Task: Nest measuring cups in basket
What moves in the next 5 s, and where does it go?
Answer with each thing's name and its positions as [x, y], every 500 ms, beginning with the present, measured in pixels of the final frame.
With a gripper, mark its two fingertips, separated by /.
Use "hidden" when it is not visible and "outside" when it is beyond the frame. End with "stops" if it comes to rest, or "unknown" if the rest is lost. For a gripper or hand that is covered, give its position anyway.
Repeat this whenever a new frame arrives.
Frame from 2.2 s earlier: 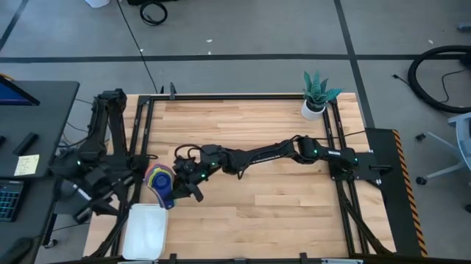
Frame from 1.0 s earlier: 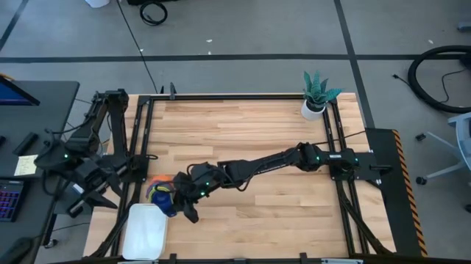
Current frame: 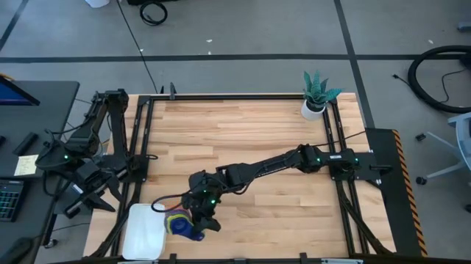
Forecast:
stack of colorful measuring cups: [181, 221] [180, 216] [177, 216] [177, 216] [174, 211] [168, 198] [162, 186] [159, 182] [160, 193] [168, 203] [176, 210]
robot's left gripper: [124, 205]/[114, 212] [124, 205]/[115, 212] [125, 204]/[117, 211] [137, 210]/[130, 218] [142, 203]/[136, 211] [147, 198]/[142, 206] [148, 202]/[142, 211] [145, 208]/[140, 216] [146, 208]/[141, 216] [143, 214]/[137, 222] [137, 222]/[136, 223]
robot's right gripper: [190, 238]/[189, 235] [187, 231]/[186, 228] [185, 231]/[184, 229] [185, 232]/[184, 229] [183, 229]/[181, 226] [168, 216]/[168, 213] [157, 200]/[158, 197] [156, 192]/[157, 189] [160, 206]/[160, 203] [179, 221]/[178, 218] [185, 226]/[183, 223]

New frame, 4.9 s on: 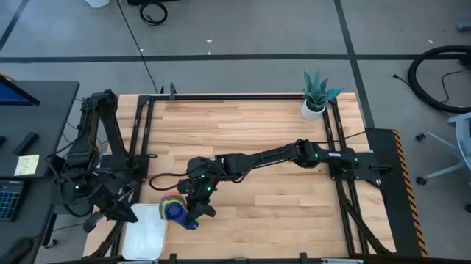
robot's left gripper: [137, 222]/[136, 223] [146, 215]/[145, 217] [154, 210]/[153, 213] [148, 219]/[147, 219] [151, 211]/[151, 216] [155, 207]/[155, 214] [155, 210]/[155, 216] [156, 210]/[155, 216] [156, 210]/[154, 217] [162, 192]/[159, 198] [167, 195]/[165, 201]

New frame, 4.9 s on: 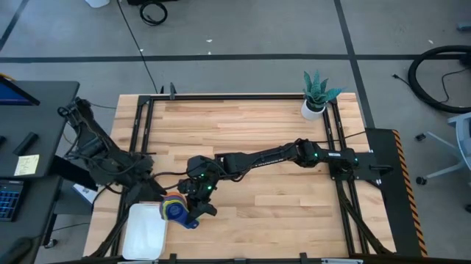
stack of colorful measuring cups: [177, 210] [177, 210] [179, 212] [185, 216] [185, 216] [185, 216] [187, 220] [189, 223] [191, 225] [191, 224] [187, 222]
robot's left gripper: [167, 194]/[165, 201] [167, 198]/[164, 203] [167, 197]/[164, 203] [166, 196]/[164, 203] [170, 196]/[169, 203] [171, 198]/[170, 204] [174, 211]/[172, 217] [173, 213]/[171, 219] [179, 213]/[178, 220] [184, 209]/[184, 215] [190, 208]/[190, 212]
robot's right gripper: [185, 224]/[183, 222] [184, 224]/[183, 222] [185, 224]/[185, 222] [193, 229]/[193, 228] [192, 228]/[193, 227] [192, 228]/[192, 227] [194, 230]/[194, 229] [194, 232]/[194, 231] [195, 232]/[195, 231] [195, 232]/[196, 231] [191, 229]/[191, 228]

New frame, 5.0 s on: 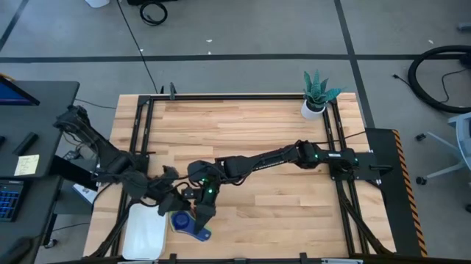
stack of colorful measuring cups: [188, 222] [185, 218] [189, 221] [196, 225] [193, 218] [180, 204] [166, 199] [162, 196] [160, 195] [157, 195] [157, 203]
robot's left gripper: [190, 208]/[190, 212] [184, 202]/[184, 207] [169, 198]/[169, 203] [161, 195]/[160, 200] [156, 201]/[155, 206] [151, 208]/[149, 212] [144, 213]/[141, 217] [130, 211]/[125, 214] [128, 204]/[122, 207] [126, 204]/[120, 207] [124, 203]/[118, 206]
robot's right gripper: [191, 229]/[192, 227] [191, 229]/[191, 228] [193, 232]/[193, 231] [206, 236]/[206, 235] [212, 236]/[211, 235] [186, 218]/[186, 216] [167, 214]/[167, 212] [159, 211]/[159, 210] [157, 205]/[158, 203] [153, 209]/[152, 208] [153, 218]/[154, 216]

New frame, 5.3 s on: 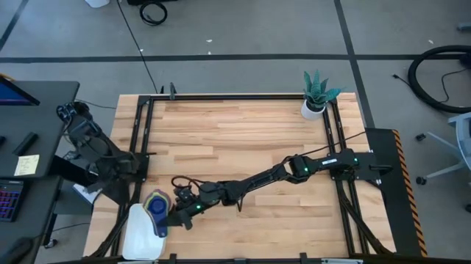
stack of colorful measuring cups: [158, 210] [159, 211] [166, 199] [170, 198] [174, 196] [177, 194] [178, 194] [178, 200] [172, 217] [174, 221] [163, 215]
white plastic basket: [145, 232] [145, 232] [145, 232] [147, 232] [149, 232] [153, 231] [166, 226] stops
robot's left gripper: [129, 204]/[124, 207] [133, 209]/[130, 215] [142, 216]/[140, 224] [154, 215]/[154, 222] [161, 217]/[161, 225] [174, 220]/[173, 227] [189, 212]/[187, 219] [177, 213]/[176, 220] [157, 221]/[156, 228] [146, 222]/[146, 229] [146, 218]/[145, 224]
robot's right gripper: [156, 224]/[156, 222] [158, 226]/[157, 225] [173, 214]/[169, 213] [186, 211]/[181, 212] [190, 207]/[184, 207] [189, 205]/[184, 206] [190, 205]/[185, 206] [192, 208]/[187, 209] [183, 229]/[181, 230] [181, 233]/[180, 233] [164, 228]/[164, 227]

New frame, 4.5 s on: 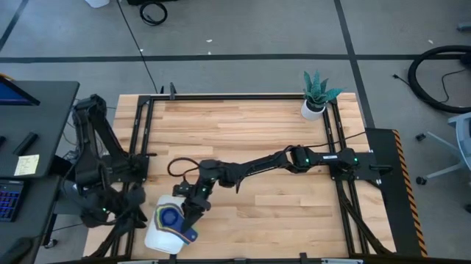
stack of colorful measuring cups: [174, 221] [163, 215] [163, 213] [166, 217] [169, 220] [171, 223] [172, 221] stops
robot's left gripper: [146, 222]/[146, 229] [146, 218]/[145, 224] [143, 206]/[144, 211] stops
robot's right gripper: [181, 233]/[180, 233] [164, 228]/[164, 227] [161, 227]/[162, 226] [162, 225]/[164, 225] [166, 232]/[167, 231] [167, 233]/[168, 233] [169, 231]/[171, 231] [171, 230]/[172, 230] [172, 230]/[174, 230] [171, 228]/[173, 227] [169, 227]/[172, 227]

